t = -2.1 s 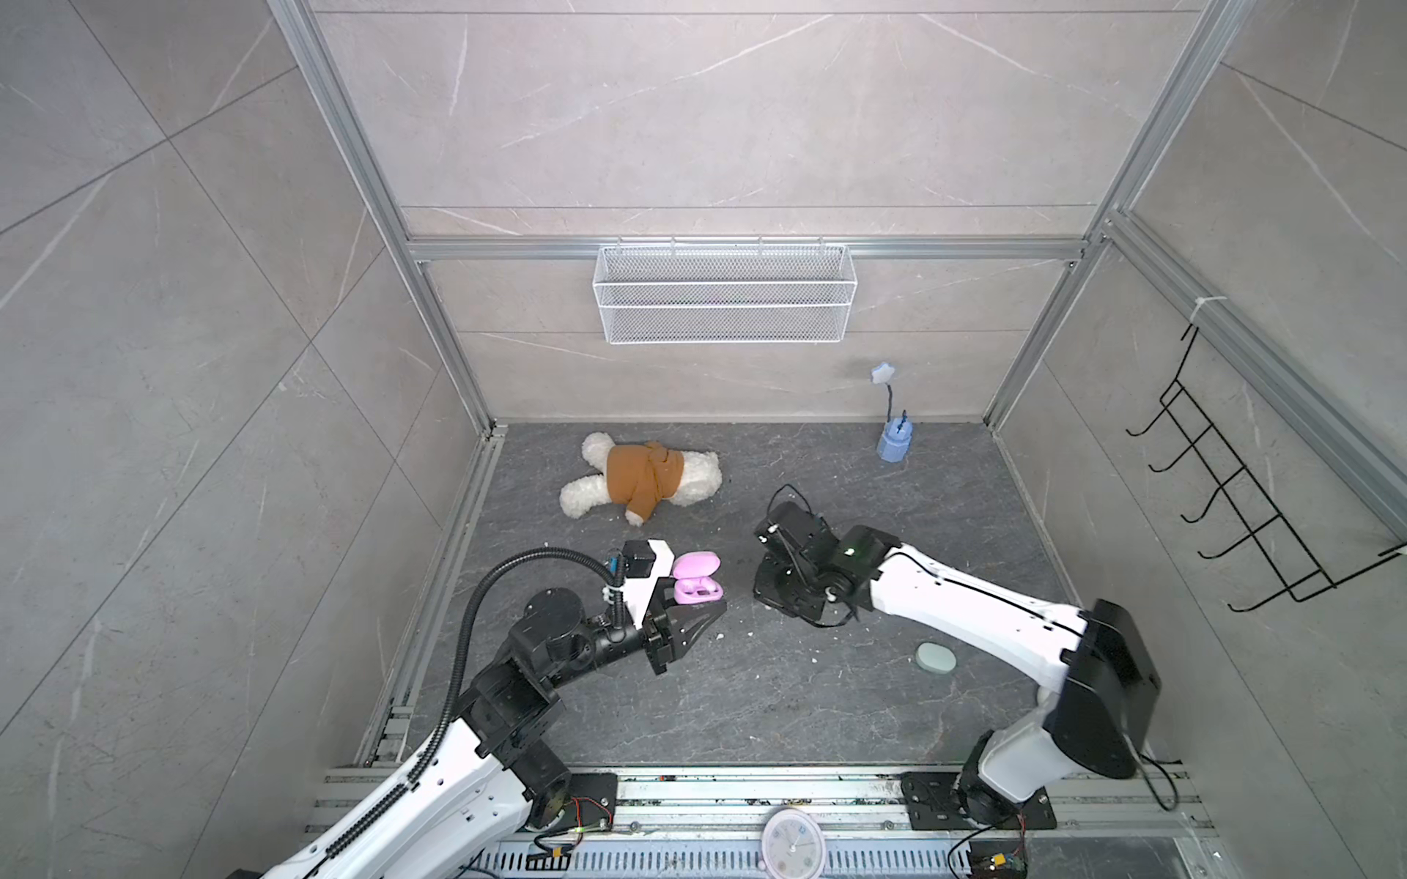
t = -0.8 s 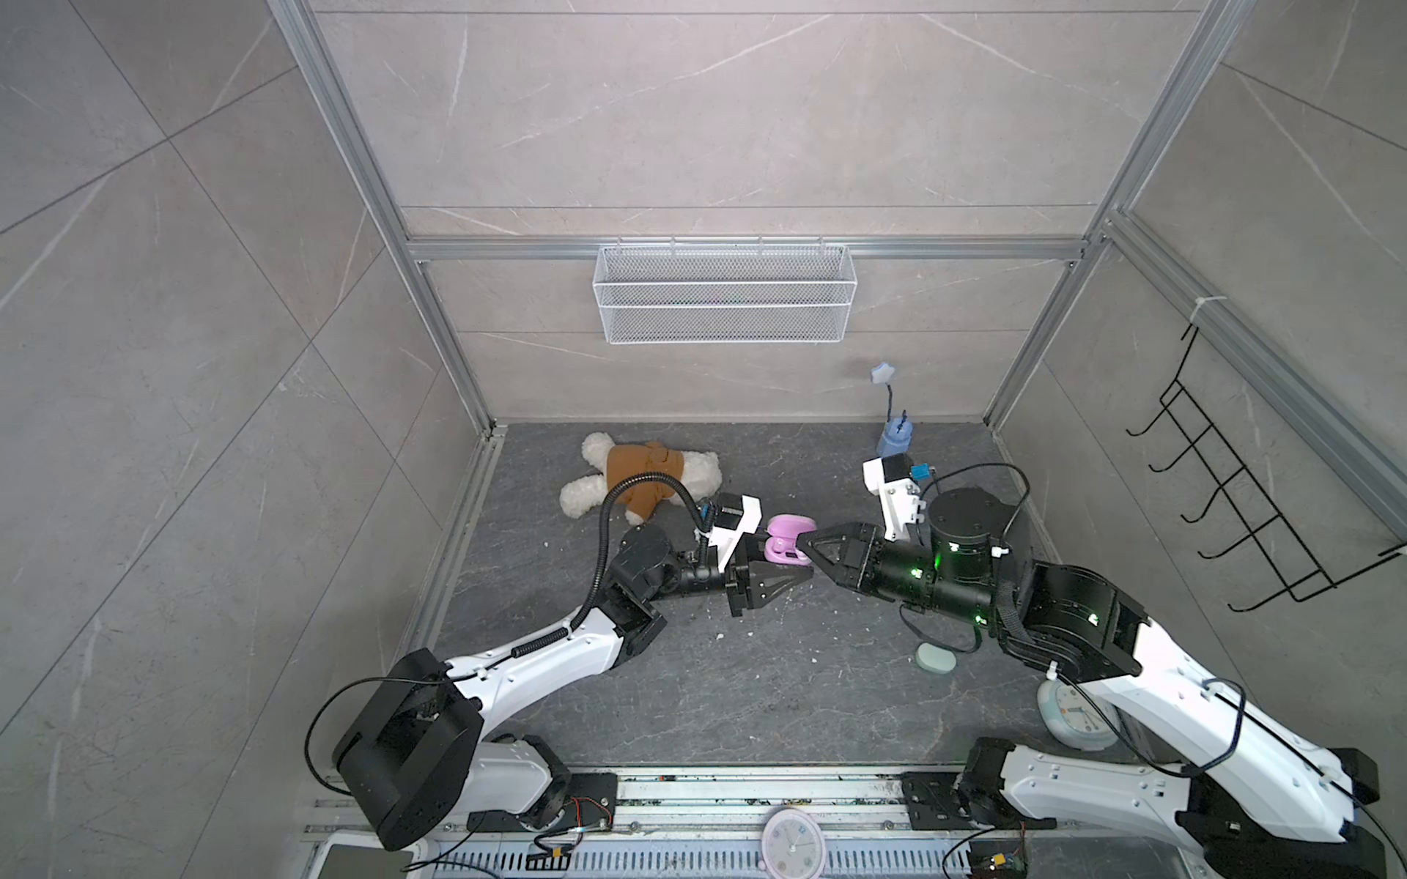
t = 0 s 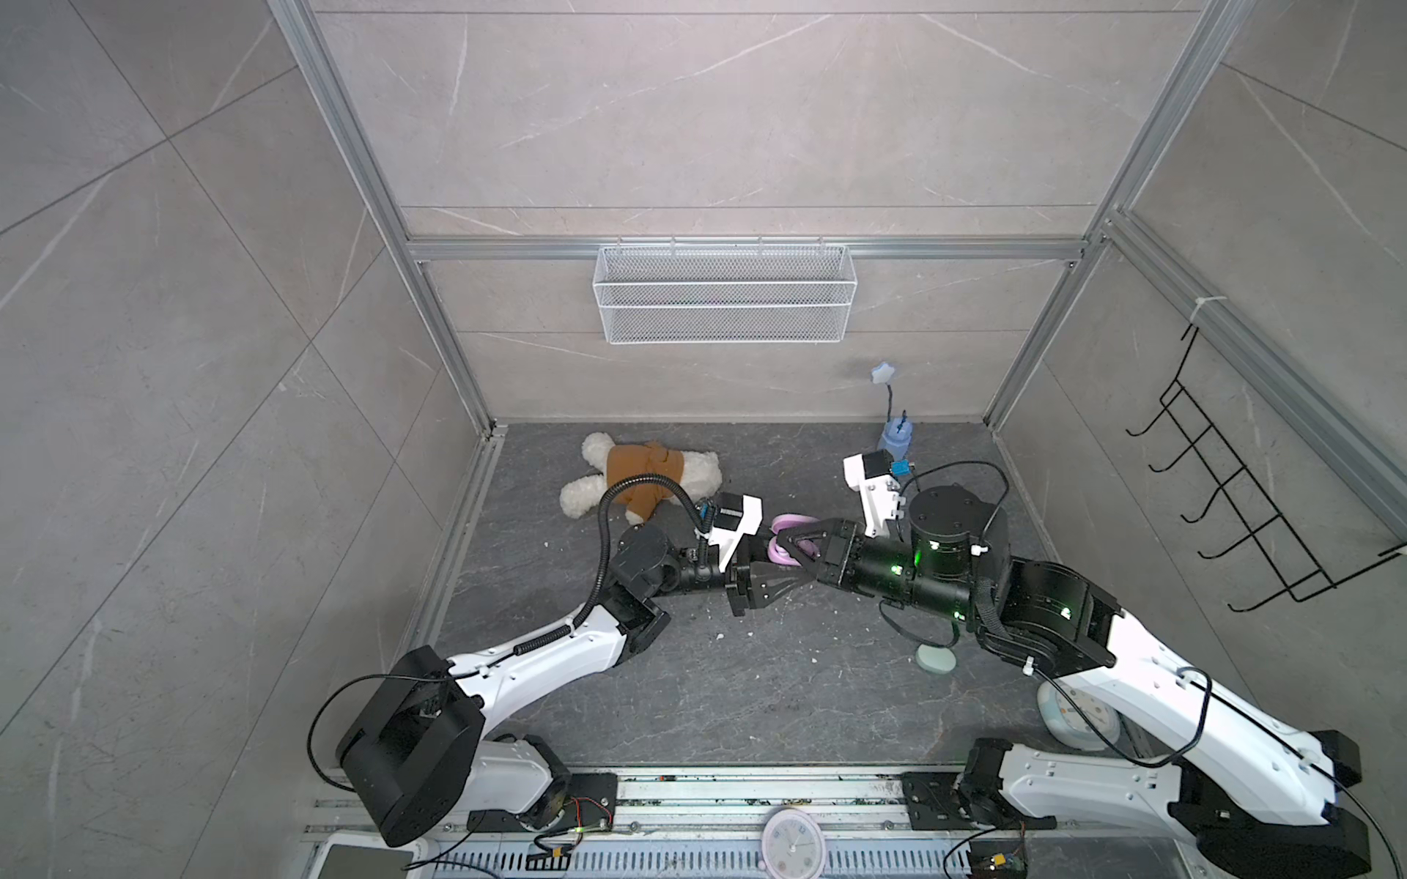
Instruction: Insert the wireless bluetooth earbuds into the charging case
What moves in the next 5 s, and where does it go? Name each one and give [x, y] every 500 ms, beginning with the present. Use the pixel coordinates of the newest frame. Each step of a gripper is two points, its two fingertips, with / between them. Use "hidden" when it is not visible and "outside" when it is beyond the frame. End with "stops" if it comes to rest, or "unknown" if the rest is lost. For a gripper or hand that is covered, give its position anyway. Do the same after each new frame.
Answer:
pink charging case: [791, 538] [794, 539] [795, 542] [796, 546] [797, 547] [798, 548] [796, 549] [794, 560] [789, 571] [785, 585] [783, 594]
left gripper: [816, 574]/[809, 552] [817, 575]/[810, 553] [819, 577]/[812, 555] [820, 579]/[813, 557] [821, 580]/[813, 558] [821, 581]/[813, 559] [820, 585]/[811, 560] [818, 585]/[811, 563] [811, 597]/[805, 574] [802, 611]/[798, 585] [801, 619]/[796, 592]
right gripper: [778, 543]/[776, 534] [777, 544]/[777, 534] [778, 546]/[778, 536] [781, 548]/[781, 538] [787, 550]/[787, 539] [791, 530]/[791, 520] [798, 505]/[798, 497] [796, 547]/[794, 538] [802, 561]/[797, 549] [805, 578]/[789, 560] [797, 600]/[785, 556]

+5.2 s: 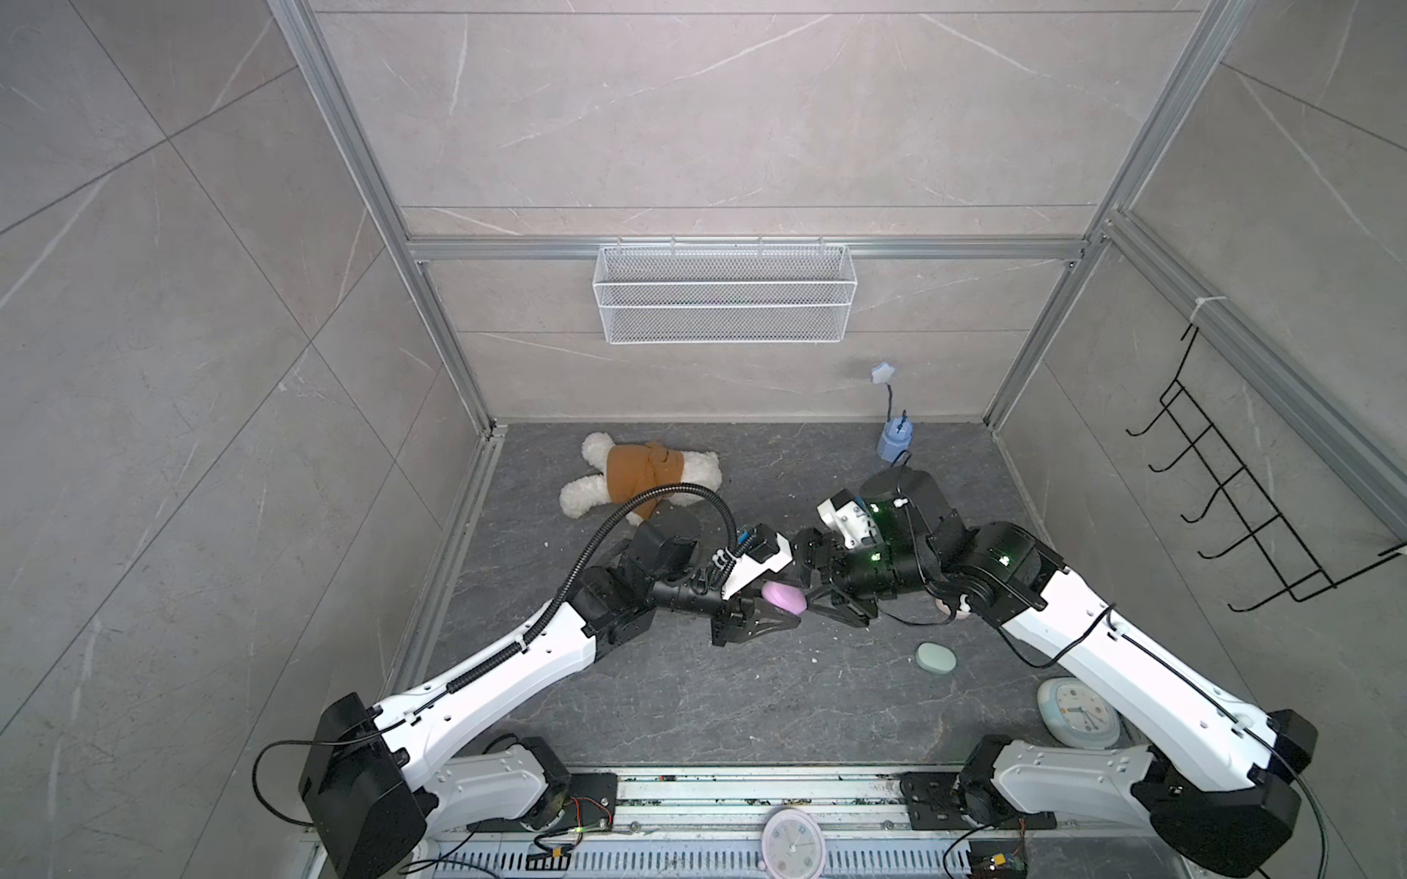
pink charging case: [783, 598] [783, 598] [786, 596] [810, 595] [868, 614] [878, 630] stops
left gripper: [800, 622]/[796, 596] [800, 622]/[796, 596] [801, 625]/[795, 592] [800, 636]/[786, 581] [775, 641]/[750, 595] [768, 636]/[738, 592] [748, 627]/[720, 584] [699, 614]/[686, 571] [650, 600]/[651, 558] [628, 596]/[631, 555] [613, 594]/[614, 554]
right gripper: [794, 609]/[783, 554] [783, 611]/[774, 569] [779, 610]/[769, 583] [804, 608]/[790, 582] [865, 627]/[850, 604] [884, 643]/[856, 623] [889, 638]/[853, 617] [892, 613]/[857, 594] [894, 587]/[861, 572] [929, 579]/[877, 561] [971, 575]/[896, 554]

